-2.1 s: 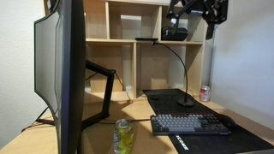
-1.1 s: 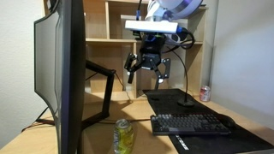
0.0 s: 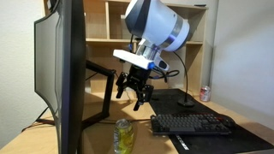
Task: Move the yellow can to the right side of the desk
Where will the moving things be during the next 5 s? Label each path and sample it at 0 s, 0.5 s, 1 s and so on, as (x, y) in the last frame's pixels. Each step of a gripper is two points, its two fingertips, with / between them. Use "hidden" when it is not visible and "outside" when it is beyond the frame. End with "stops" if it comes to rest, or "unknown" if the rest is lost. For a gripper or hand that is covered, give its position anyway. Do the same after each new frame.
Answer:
gripper: (135, 109)/(119, 98) (134, 112)/(118, 101) (138, 116)/(120, 106) (137, 114)/(120, 104) (141, 82)/(124, 72) (142, 99)/(124, 89) (139, 121)/(122, 109) (137, 127)/(120, 115) (137, 127)/(120, 115) stops

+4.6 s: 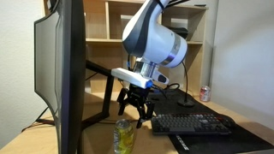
yellow can: (124, 138) (124, 138) (124, 138) (124, 138) (123, 138) (123, 138) (135, 133) (153, 115) (164, 102) (176, 91) (189, 85)
gripper: (138, 126)/(121, 114) (137, 125)/(120, 113) (137, 125)/(120, 113) (136, 134)/(120, 121) (129, 136)/(116, 123) (127, 136)/(117, 125) (140, 131)/(128, 121) (155, 115)/(142, 105) (170, 97)/(161, 89) (183, 82)/(176, 75) (198, 85)/(193, 79)

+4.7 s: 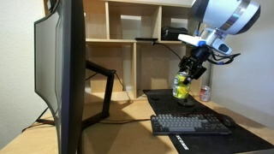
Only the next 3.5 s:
yellow can: (182, 86) (196, 85) (210, 84) (219, 86) (217, 91) (216, 96) (215, 98) (214, 99)
gripper: (185, 84)/(178, 77) (208, 82)/(206, 77) (208, 78)/(207, 74) (222, 87)/(223, 82) (219, 89)/(221, 85) (215, 94)/(219, 90) (213, 96)/(216, 92) (212, 98)/(217, 93)

